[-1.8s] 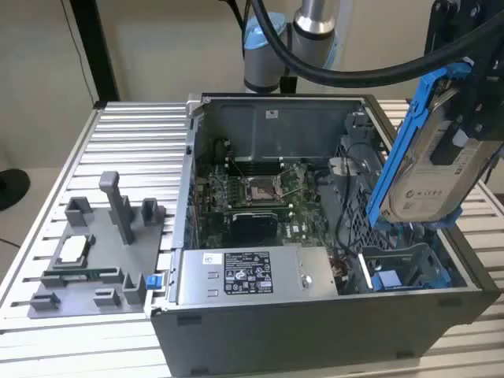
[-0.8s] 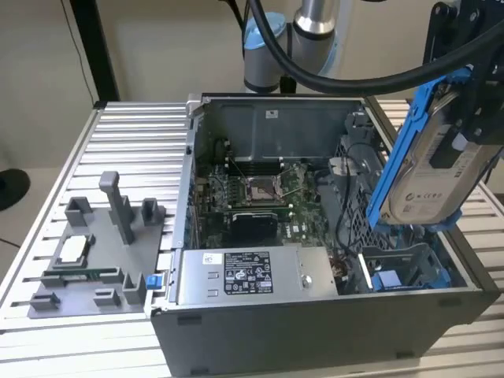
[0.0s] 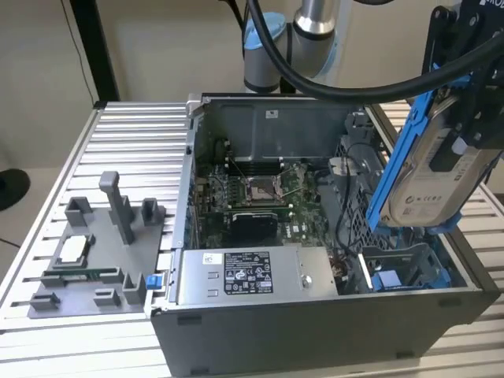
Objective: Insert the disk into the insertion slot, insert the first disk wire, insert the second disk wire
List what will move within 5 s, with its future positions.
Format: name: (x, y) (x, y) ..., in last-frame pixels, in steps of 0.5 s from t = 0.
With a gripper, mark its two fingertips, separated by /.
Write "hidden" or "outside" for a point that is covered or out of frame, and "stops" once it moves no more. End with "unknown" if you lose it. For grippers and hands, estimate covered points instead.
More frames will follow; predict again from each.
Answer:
hard disk in blue caddy: (439, 159) (438, 163) (438, 167) (437, 171) (437, 174) (439, 176) (441, 178) (442, 179) (442, 180) (440, 185) (442, 188)
black two-finger gripper: (440, 169)/(435, 157) (439, 173)/(434, 161) (439, 178)/(433, 166) (438, 183)/(432, 171) (437, 187)/(432, 175) (438, 189)/(433, 177) (440, 191)/(434, 179) (441, 193)/(435, 181) (441, 194)/(435, 183) (439, 198)/(433, 186) (441, 200)/(436, 189)

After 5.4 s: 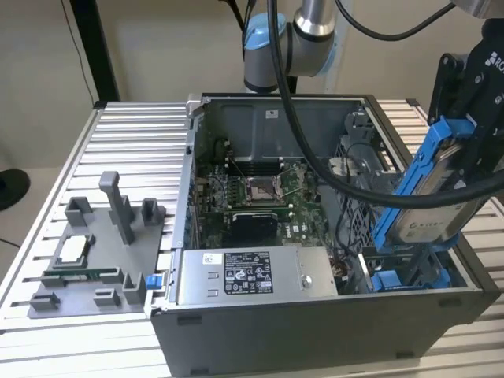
hard disk in blue caddy: (445, 190) (444, 197) (442, 205) (440, 211) (437, 211) (433, 211) (429, 211) (429, 213) (428, 214) (428, 216) (426, 220)
black two-finger gripper: (443, 202)/(438, 191) (443, 211)/(438, 199) (443, 219)/(438, 207) (442, 225)/(437, 213) (437, 224)/(432, 213) (432, 224)/(427, 212) (427, 223)/(422, 212) (427, 225)/(422, 214) (426, 226)/(422, 215) (426, 228)/(421, 217) (424, 231)/(419, 220)

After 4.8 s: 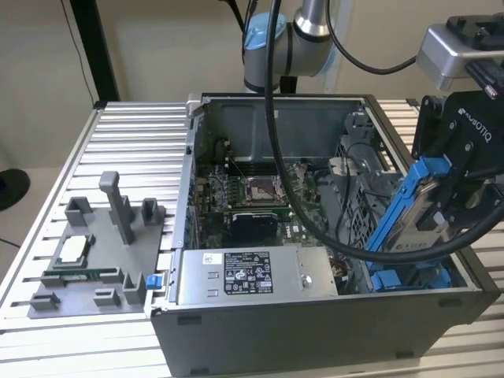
hard disk in blue caddy: (428, 217) (423, 224) (421, 229) (417, 235) (417, 235) (417, 235) (417, 235) (410, 248) (395, 271) (387, 283) (387, 283)
black two-finger gripper: (425, 229)/(421, 218) (421, 234)/(417, 223) (418, 239)/(414, 228) (414, 246)/(410, 235) (414, 246)/(410, 235) (414, 246)/(410, 235) (414, 246)/(410, 235) (416, 248)/(408, 228) (417, 250)/(404, 219) (419, 247)/(401, 213) (418, 242)/(400, 212)

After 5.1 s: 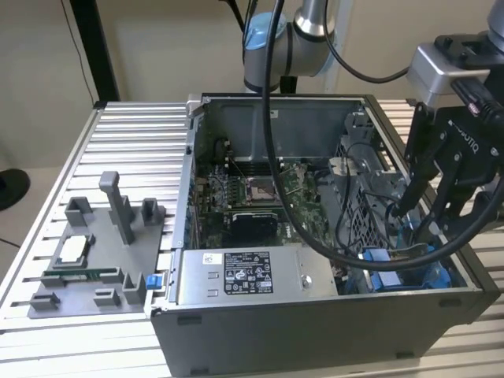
black two-finger gripper: (418, 241)/(399, 212) (414, 232)/(399, 204) (406, 216)/(397, 191) (404, 211)/(395, 186) (404, 211)/(395, 186) (407, 215)/(396, 188) (409, 220)/(397, 191) (410, 220)/(397, 194) (410, 221)/(398, 196) stops

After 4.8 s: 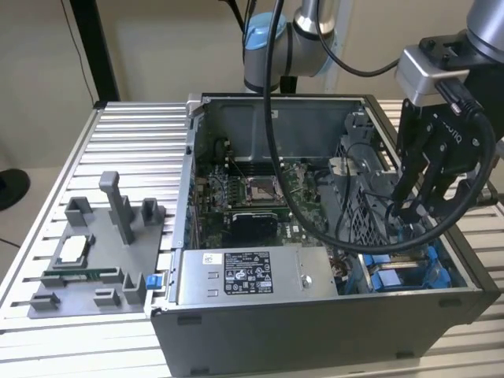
black two-finger gripper: (409, 221)/(398, 198) (408, 221)/(397, 198) (406, 220)/(396, 197) (404, 218)/(395, 195) (404, 219)/(395, 196) (403, 217)/(396, 197) (401, 215)/(396, 199) stops

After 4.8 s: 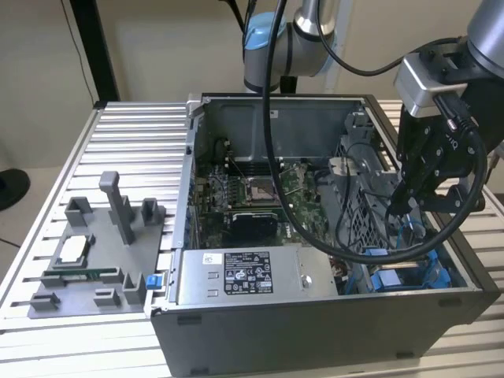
black two-finger gripper: (398, 213)/(396, 205) (398, 213)/(396, 205) (400, 215)/(398, 207) (403, 218)/(401, 210) (407, 221)/(404, 214) (408, 223)/(405, 215) (408, 223)/(405, 215) (410, 225)/(407, 217) (412, 229)/(409, 221) (415, 232)/(412, 225) (415, 235)/(412, 227)

